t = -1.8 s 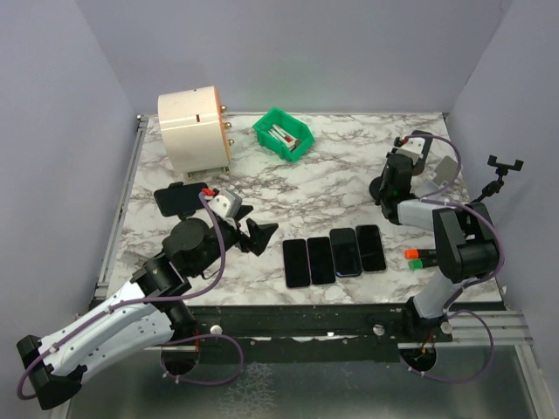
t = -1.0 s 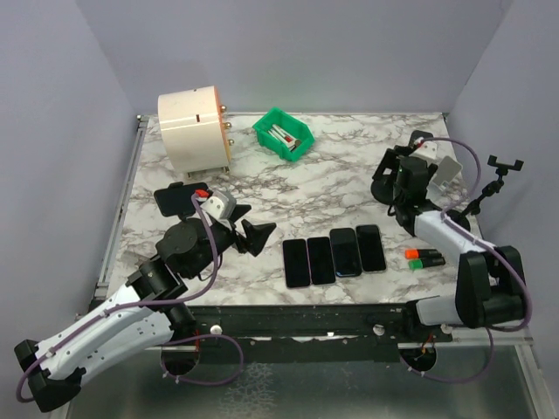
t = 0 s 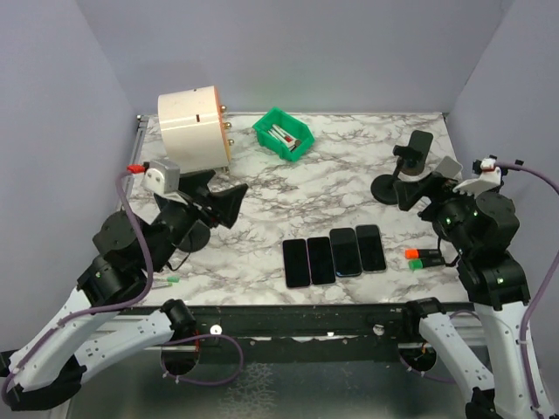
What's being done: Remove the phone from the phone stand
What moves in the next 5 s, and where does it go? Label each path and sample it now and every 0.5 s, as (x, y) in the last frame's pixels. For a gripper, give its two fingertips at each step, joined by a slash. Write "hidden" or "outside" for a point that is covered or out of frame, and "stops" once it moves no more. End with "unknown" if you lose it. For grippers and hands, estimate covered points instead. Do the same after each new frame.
black phone: (183, 198) (183, 198) (183, 198) (183, 198) (183, 198) (184, 197) (185, 197) (206, 195) (251, 173) (276, 174) (280, 177)
black round-base phone stand: (190, 218) (190, 218) (190, 218) (190, 218) (190, 218) (190, 218) (190, 218) (210, 215) (249, 193) (273, 193) (276, 195)
robot's left gripper: (217, 171)/(248, 184) (179, 186)/(218, 182) (160, 219)/(189, 208) (152, 218)/(186, 204) (148, 215)/(183, 201) (145, 215)/(180, 201) (144, 215)/(179, 201) (146, 215)/(180, 201) (166, 216)/(202, 205) (191, 213)/(227, 205) (201, 212)/(237, 205)
robot's right gripper: (396, 182)/(425, 188) (281, 194)/(299, 184) (235, 175)/(243, 176) (214, 178)/(220, 182) (207, 188)/(208, 194) (206, 188)/(204, 191) (198, 194)/(197, 196) (215, 193)/(214, 194) (268, 170)/(268, 170) (294, 173)/(293, 174) (295, 169)/(297, 173)

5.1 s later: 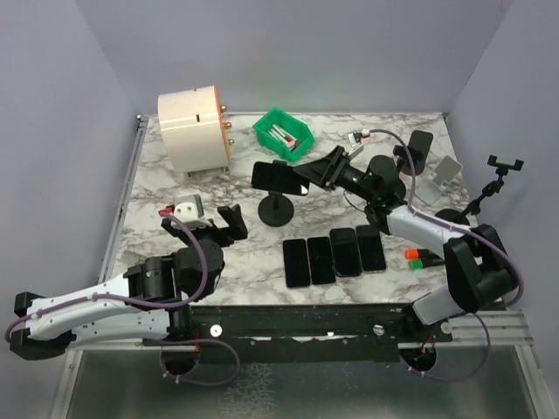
black phone: (280, 178) (280, 178) (280, 178) (280, 178) (280, 178) (280, 178) (278, 177) (279, 173) (284, 171) (288, 170) (281, 171)
robot's left gripper: (201, 212)/(237, 205) (210, 211)/(247, 208) (212, 186)/(238, 175) (216, 205)/(233, 190) (223, 202)/(240, 189) (232, 197)/(247, 185) (232, 183)/(245, 173) (234, 180)/(246, 171) (235, 180)/(247, 171) (235, 187)/(247, 178) (234, 189)/(246, 181)
robot's right gripper: (295, 169)/(299, 174) (316, 164)/(335, 163) (311, 157)/(339, 145) (282, 181)/(304, 153) (290, 197)/(306, 167) (285, 195)/(299, 167) (283, 192)/(298, 170) (279, 191)/(299, 174) (278, 186)/(302, 177) (282, 184)/(307, 179) (268, 184)/(293, 179)

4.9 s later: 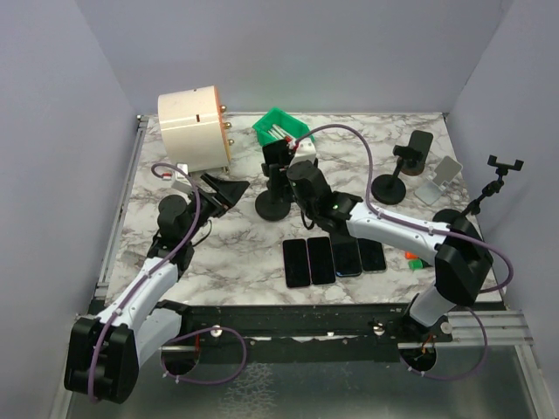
robot's left gripper: (235, 190)/(247, 181) (233, 188)/(246, 181) (231, 188)/(245, 181) (209, 194)/(230, 183) (202, 203)/(226, 192) (202, 203)/(226, 192) (205, 201)/(228, 191) (236, 194)/(253, 193) (262, 192)/(275, 200) (270, 184)/(279, 189) (274, 184)/(278, 186)
robot's right gripper: (270, 182)/(295, 178) (267, 191)/(297, 184) (274, 184)/(305, 170) (261, 178)/(286, 152) (252, 175)/(276, 150) (252, 177)/(276, 155) (254, 173)/(273, 156) (268, 175)/(289, 160) (271, 173)/(294, 160) stops

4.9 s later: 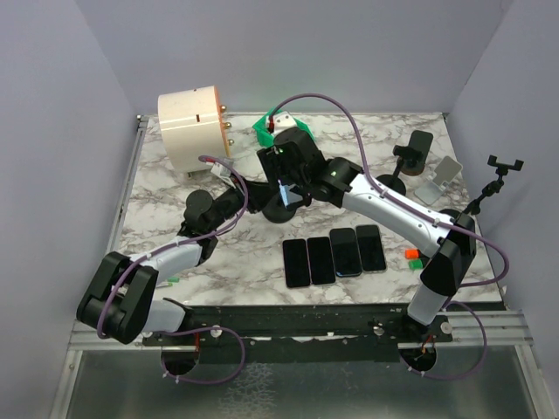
black phone: (281, 178) (283, 179) (286, 181) (286, 181) (289, 183) (295, 183) (300, 182) (299, 182) (299, 182) (296, 184) (294, 187)
robot's left gripper: (274, 184)/(279, 186) (272, 181)/(275, 183) (269, 180)/(272, 181) (269, 181)/(272, 182) (269, 182)/(272, 182) (256, 186)/(256, 186) (270, 179)/(281, 187) (282, 173)/(292, 182) (287, 176)/(291, 179) (283, 180)/(285, 181) (281, 180)/(282, 181)
robot's right gripper: (271, 171)/(294, 160) (270, 169)/(293, 159) (271, 167)/(294, 160) (274, 168)/(296, 162) (275, 169)/(297, 163) (293, 166)/(315, 162) (289, 165)/(312, 161) (286, 166)/(308, 162) (285, 166)/(307, 162) (283, 169)/(304, 165) (284, 172)/(303, 169)

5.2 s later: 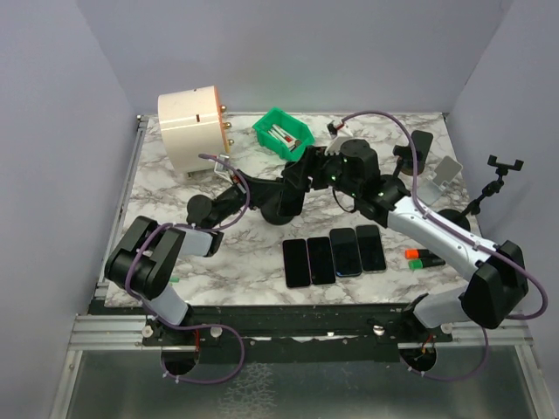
black phone: (293, 188) (286, 180) (286, 180) (286, 180) (286, 180) (286, 181) (285, 181) (284, 181) (291, 189) stops
robot's left gripper: (281, 180)/(282, 181) (274, 175)/(275, 175) (274, 174)/(275, 175) (275, 175)/(276, 175) (275, 175)/(276, 175) (274, 176)/(275, 177) (276, 178)/(277, 178) (272, 175)/(273, 175) (280, 180)/(281, 181) stops
robot's right gripper: (285, 172)/(304, 170) (299, 178)/(299, 178) (285, 163)/(311, 156) (276, 171)/(302, 163) (268, 169)/(293, 162) (272, 169)/(290, 164) (278, 172)/(295, 167) (282, 173)/(294, 169) (269, 164)/(299, 156) (281, 170)/(312, 166) (273, 168)/(303, 164)

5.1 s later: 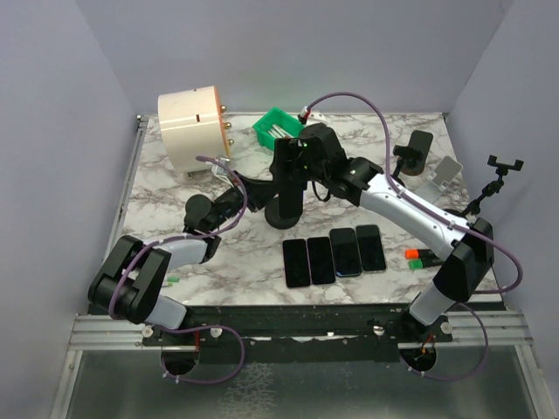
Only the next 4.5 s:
black phone: (291, 189) (291, 190) (292, 191) (292, 190) (294, 191) (300, 195) (306, 201) (304, 200) (301, 199) (291, 198)
robot's left gripper: (280, 181)/(282, 183) (279, 182)/(281, 183) (279, 185)/(280, 186) (276, 183)/(276, 183) (271, 188)/(275, 187) (252, 176)/(265, 190) (274, 188)/(293, 209) (296, 200)/(312, 213) (302, 203)/(303, 203) (294, 203)/(295, 204)
robot's right gripper: (271, 169)/(302, 165) (276, 171)/(298, 168) (280, 173)/(300, 171) (280, 176)/(298, 172) (280, 178)/(297, 174) (288, 177)/(303, 170) (295, 174)/(313, 172) (293, 174)/(312, 173) (293, 173)/(312, 172) (289, 177)/(310, 175)

